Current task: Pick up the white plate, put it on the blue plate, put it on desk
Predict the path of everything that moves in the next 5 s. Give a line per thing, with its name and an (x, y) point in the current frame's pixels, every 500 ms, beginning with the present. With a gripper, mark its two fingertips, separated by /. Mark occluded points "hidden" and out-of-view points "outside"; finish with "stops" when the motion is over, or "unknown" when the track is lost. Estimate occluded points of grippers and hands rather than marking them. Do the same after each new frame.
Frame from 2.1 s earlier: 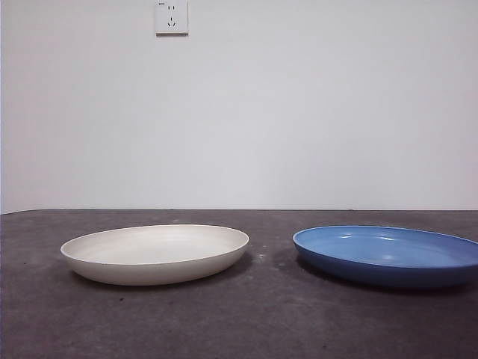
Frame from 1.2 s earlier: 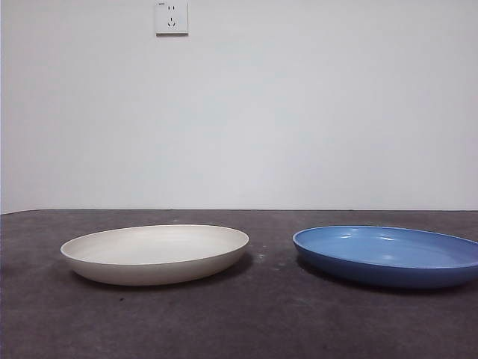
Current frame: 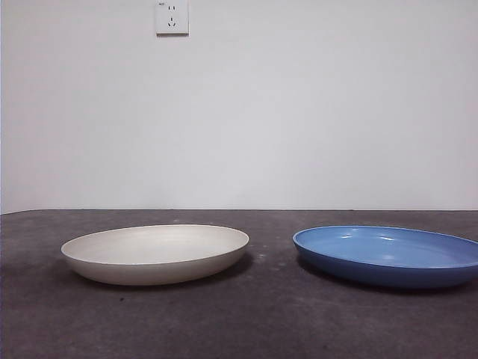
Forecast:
white plate: (155, 254) (155, 254) (155, 254) (155, 254) (155, 254) (155, 254) (156, 255) (159, 253) (169, 225) (211, 162) (296, 127)
left gripper: outside outside (12, 85)/(64, 42) (45, 141)/(99, 122) (55, 213)/(108, 202) (57, 250)/(107, 241) (70, 256)/(101, 252) (88, 244)/(95, 245) (97, 205)/(105, 207) (136, 149)/(143, 150) (213, 126)/(220, 125)

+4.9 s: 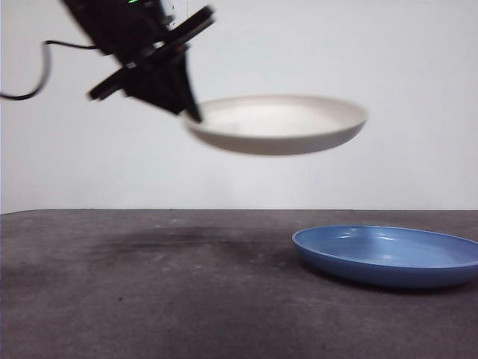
white plate: (275, 124) (347, 137) (377, 212) (384, 239) (385, 243) stops
left gripper: (193, 122)/(200, 122) (261, 136)/(268, 135) (286, 201)/(293, 201) (290, 228)/(301, 226) (282, 230)/(314, 221) (276, 209)/(320, 195) (254, 145)/(295, 131) outside outside (98, 56)/(104, 52) (101, 54)/(108, 49)

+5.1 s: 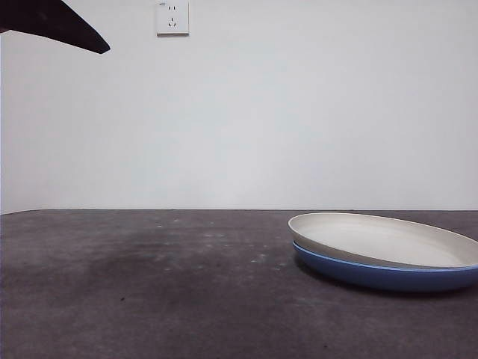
white plate: (386, 245) (386, 245) (386, 245) (386, 245) (386, 244) (385, 243) (380, 233) (365, 196) (316, 193) (266, 198) (259, 226)
blue plate: (390, 260) (390, 260) (390, 260) (390, 260) (390, 259) (388, 258) (385, 247) (368, 208) (320, 205) (270, 209) (263, 237)
right gripper: outside (474, 126)/(477, 139) (464, 189)/(477, 199) (455, 235)/(477, 244) (459, 252)/(477, 258) (462, 254)/(471, 257) (455, 230)/(464, 233) (437, 190)/(445, 192) (388, 191)/(396, 192) (338, 197)/(345, 199) (330, 223)/(337, 225)

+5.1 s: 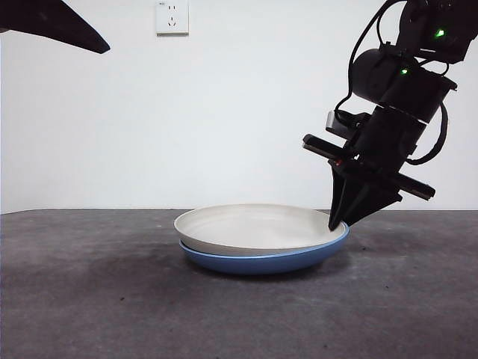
left gripper: (102, 53)/(109, 49) (102, 53)/(109, 49) (102, 53)/(109, 49) (102, 53)/(109, 49) (102, 53)/(109, 49) (102, 53)/(109, 49) (102, 53)/(109, 49) (105, 47)/(112, 42) (117, 19)/(124, 11) (117, 19)/(124, 11) outside
right gripper: (331, 230)/(338, 231) (325, 227)/(345, 234) (327, 194)/(359, 206) (355, 113)/(388, 127) (392, 32)/(423, 47) (423, 6)/(450, 32) (437, 13)/(464, 59) (437, 16)/(461, 56) (444, 31)/(450, 40) stops

